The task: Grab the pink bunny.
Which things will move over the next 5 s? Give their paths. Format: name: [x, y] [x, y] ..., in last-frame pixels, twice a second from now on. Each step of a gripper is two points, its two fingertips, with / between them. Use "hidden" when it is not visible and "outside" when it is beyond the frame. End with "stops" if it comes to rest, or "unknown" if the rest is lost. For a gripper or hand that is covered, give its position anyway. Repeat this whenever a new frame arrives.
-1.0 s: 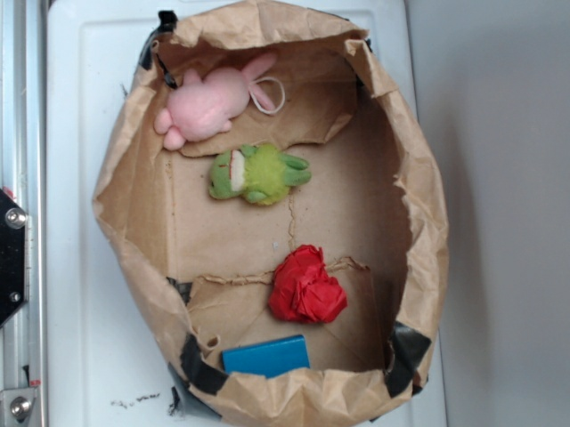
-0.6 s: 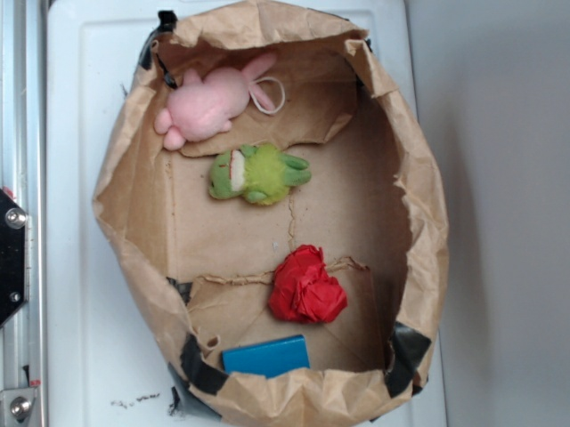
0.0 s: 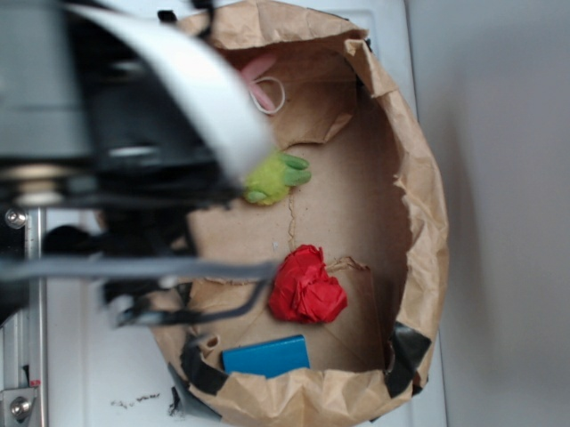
black robot gripper: [147, 280]/[156, 151] [258, 199]/[275, 91] [238, 189]/[266, 86] [230, 191]/[251, 90] [232, 201]/[227, 96] [229, 209]/[220, 106] [223, 194]/[206, 100] [244, 174]/[222, 85] [248, 173]/[230, 85] [242, 172]/[230, 93] [243, 169]/[238, 111]

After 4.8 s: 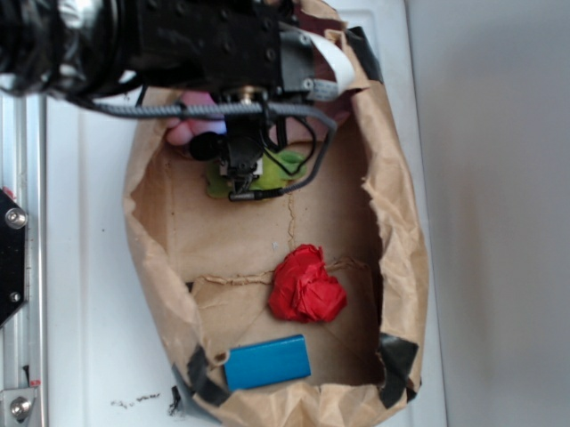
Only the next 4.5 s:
pink plush bunny: [211, 104] hidden hidden hidden [211, 104] [212, 105] [217, 111] [222, 117] [226, 120] [233, 116]
green plush frog: [254, 172] [259, 168] [259, 172] [258, 175] [257, 179] [265, 178] [272, 176] stops
black robot gripper: [240, 173]/[233, 102] [242, 165]/[240, 117] [225, 168]/[228, 103] [208, 171]/[215, 90] [191, 173]/[203, 76] [204, 172]/[212, 78] [208, 170]/[220, 87] [209, 170]/[219, 94] [207, 176]/[214, 96] [214, 178]/[214, 89]

